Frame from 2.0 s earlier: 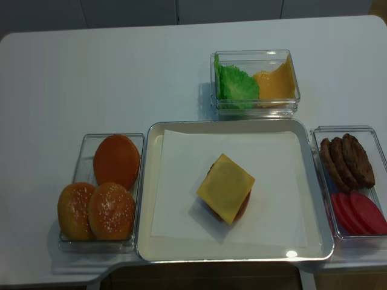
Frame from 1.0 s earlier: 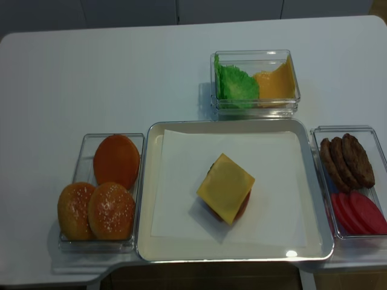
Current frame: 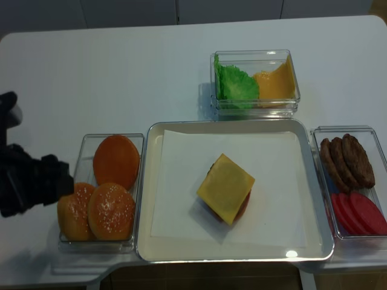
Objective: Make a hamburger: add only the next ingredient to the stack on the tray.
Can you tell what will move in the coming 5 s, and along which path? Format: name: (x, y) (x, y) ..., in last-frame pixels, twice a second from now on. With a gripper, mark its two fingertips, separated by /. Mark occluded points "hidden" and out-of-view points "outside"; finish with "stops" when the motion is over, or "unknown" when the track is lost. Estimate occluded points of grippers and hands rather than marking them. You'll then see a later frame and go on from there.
sesame top bun: (79, 212) (79, 212) (79, 212) (79, 212) (79, 212) (79, 212) (78, 211) (77, 210) (76, 200) (81, 165) (105, 127)
black gripper: (73, 185)/(63, 191) (69, 180)/(55, 188) (72, 186)/(57, 197) (78, 199)/(65, 210) (78, 201)/(67, 210) (76, 200)/(68, 208) (75, 199)/(67, 206) (73, 198)/(67, 203) (73, 187)/(67, 193) (75, 153)/(69, 160) (97, 116)/(91, 123)

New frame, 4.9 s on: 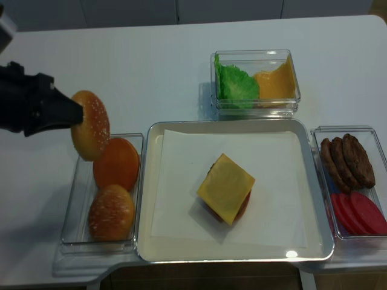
sesame top bun: (90, 126) (152, 133) (212, 154) (237, 158) (239, 157) (240, 156) (238, 159) (234, 164) (233, 169) (233, 171) (232, 173)
black gripper: (82, 114)/(76, 121) (144, 123)/(138, 129) (205, 141)/(199, 147) (231, 143)/(225, 150) (232, 142)/(226, 150) (232, 142)/(226, 150) (230, 145)/(224, 153) (228, 151)/(222, 159) (227, 155)/(221, 163) (226, 158)/(220, 166) (226, 162)/(219, 170)

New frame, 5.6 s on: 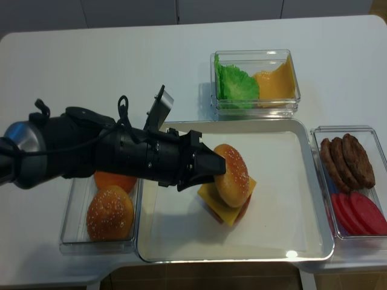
sesame top bun: (231, 175) (229, 179) (225, 180) (223, 180) (225, 180) (226, 181) (225, 180) (225, 181) (227, 183) stops
black gripper: (225, 166)/(218, 176) (224, 173)/(216, 182) (225, 172)/(214, 185) (224, 170)/(212, 184) (226, 172)/(213, 185) (228, 173)/(214, 186) (227, 170)/(211, 183) (227, 170)/(211, 183) (227, 175)/(212, 186) (224, 171)/(207, 181) (218, 152)/(196, 159)

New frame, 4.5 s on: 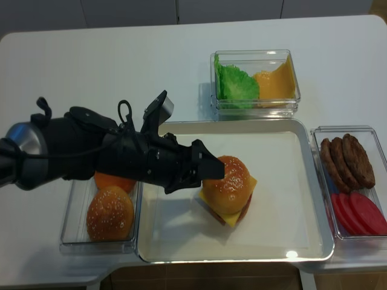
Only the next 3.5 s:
black gripper: (224, 170)/(207, 181) (216, 151)/(194, 159) (161, 131)/(139, 138) (89, 158)/(71, 163) (42, 182)/(27, 191) (6, 215)/(0, 224) outside outside

